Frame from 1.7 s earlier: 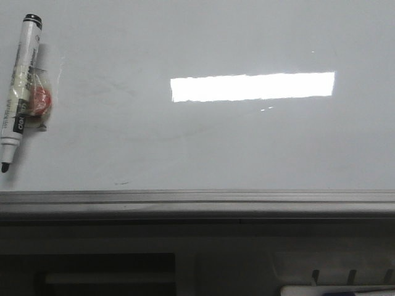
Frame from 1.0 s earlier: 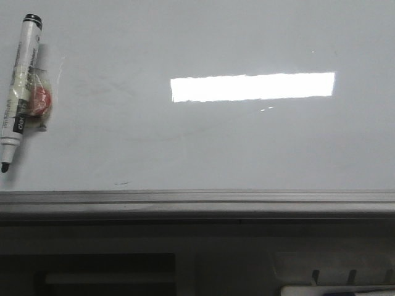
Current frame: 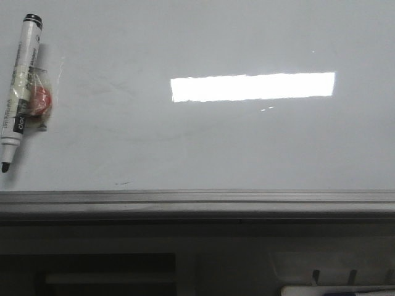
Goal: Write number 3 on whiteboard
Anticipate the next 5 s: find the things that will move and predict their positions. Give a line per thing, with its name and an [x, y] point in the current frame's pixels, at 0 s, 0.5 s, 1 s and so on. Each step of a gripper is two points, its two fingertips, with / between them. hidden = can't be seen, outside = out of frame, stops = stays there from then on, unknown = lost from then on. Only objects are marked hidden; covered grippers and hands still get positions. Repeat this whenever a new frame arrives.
white marker with taped red magnet: [22, 92] [22, 92] [22, 92] [22, 92] [22, 92] [22, 92] [22, 92] [22, 92] [24, 93] [28, 94] [33, 94]
left gripper: outside outside outside outside outside outside outside [25, 137]/[18, 140] [28, 134]/[21, 137] [35, 136]/[27, 137] [43, 139]/[33, 137]

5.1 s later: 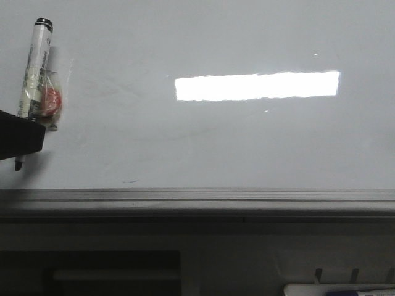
white marker with taped red magnet: [34, 94] [34, 82] [45, 77] [99, 103] [134, 119] [142, 120] [149, 121] [190, 2] [188, 9] [219, 14] [222, 40]
left gripper: [43, 139]/[34, 137] [33, 129]/[24, 123] [33, 127]/[24, 115] [76, 155]/[66, 129] [105, 171]/[92, 133] [111, 169]/[94, 122] [117, 166]/[95, 111] [67, 57]/[26, 15] [46, 25]/[16, 4] [38, 12]/[12, 0] [37, 10]/[12, 0]
right gripper: outside outside outside outside [186, 79]/[190, 72] [175, 98]/[181, 90] [165, 117]/[172, 109] outside [200, 5]/[214, 1] [233, 4]/[247, 1] [234, 27]/[251, 25]

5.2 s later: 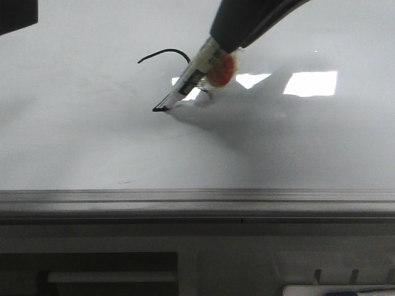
white marker with taped red magnet: [211, 57] [190, 88] [179, 90] [182, 50] [157, 63] [157, 63] [69, 33] [33, 61] [28, 86] [33, 94] [36, 97]
left gripper: [37, 10]/[12, 0] [38, 11]/[12, 0] [61, 36]/[32, 11] [118, 95]/[81, 38] [158, 123]/[127, 65] [157, 121]/[130, 81] [88, 89]/[61, 71] [59, 109]/[36, 65] [55, 128]/[31, 65] [57, 126]/[27, 73] [50, 88]/[11, 97]
right gripper: [220, 43]/[238, 41] [195, 79]/[213, 75] [185, 80]/[203, 75] [195, 29]/[216, 26] [167, 46]/[190, 42] [166, 43]/[189, 38] outside outside outside outside outside

